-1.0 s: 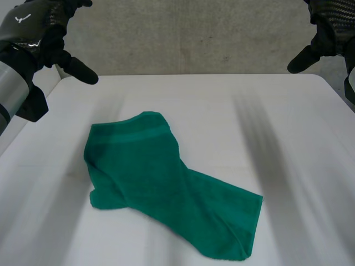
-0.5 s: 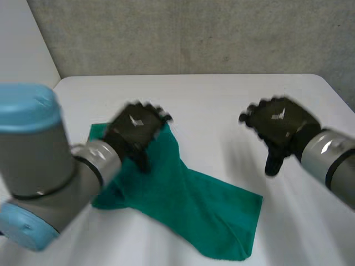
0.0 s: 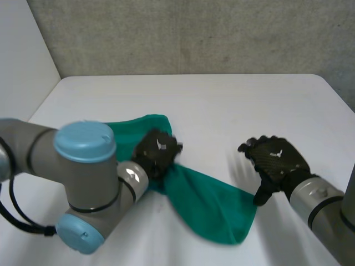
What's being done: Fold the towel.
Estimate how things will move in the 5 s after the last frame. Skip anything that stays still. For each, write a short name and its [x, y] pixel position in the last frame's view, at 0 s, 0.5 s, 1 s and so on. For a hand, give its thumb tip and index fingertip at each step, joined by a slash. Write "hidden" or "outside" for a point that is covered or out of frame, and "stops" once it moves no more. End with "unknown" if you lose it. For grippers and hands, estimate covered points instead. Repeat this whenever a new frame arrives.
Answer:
green towel: [166, 175] [175, 159] [176, 145] [182, 101] [193, 158] [204, 104] [209, 66] [174, 144] [165, 161] [164, 160] [167, 99]
left robot hand: [161, 180]/[180, 149] [164, 129]/[176, 102] [159, 120]/[171, 90] [160, 103]/[166, 64] [184, 185]/[188, 145] [154, 106]/[157, 76] [126, 52]/[129, 31] [117, 185]/[123, 162] [117, 173]/[124, 137] [112, 166]/[121, 146] [101, 67]/[106, 47]
right robot hand: [258, 203]/[240, 150] [214, 183]/[210, 139] [209, 169]/[210, 133] [240, 58]/[235, 35] [243, 121]/[234, 101] [261, 74]/[254, 53] [275, 44]/[268, 23] [251, 146]/[241, 126] [250, 169]/[236, 146] [251, 159]/[236, 136] [258, 66]/[248, 42]

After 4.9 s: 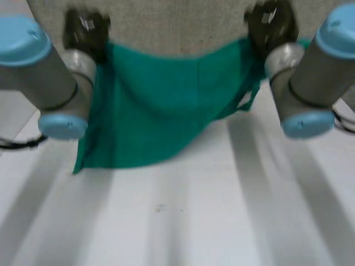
green towel: [163, 100] [181, 95] [196, 130] [194, 129] [193, 136] [195, 159] [198, 142] [217, 146] [236, 151] [191, 154] [191, 154]
left robot hand: [103, 57]/[107, 37] [95, 108]/[100, 86] [93, 135]/[98, 115] [86, 136]/[91, 115] [79, 145]/[85, 122] [78, 166]/[89, 144] [102, 123]/[108, 106] [97, 131]/[105, 99] [92, 139]/[103, 92] [92, 144]/[104, 95] [125, 142]/[139, 92]
right robot hand: [257, 55]/[247, 29] [261, 113]/[250, 93] [267, 162]/[272, 139] [291, 146]/[291, 128] [314, 140]/[307, 126] [322, 157]/[304, 141] [292, 122]/[285, 109] [323, 124]/[319, 109] [354, 126]/[353, 109] [164, 165]/[140, 142] [247, 180]/[238, 158]

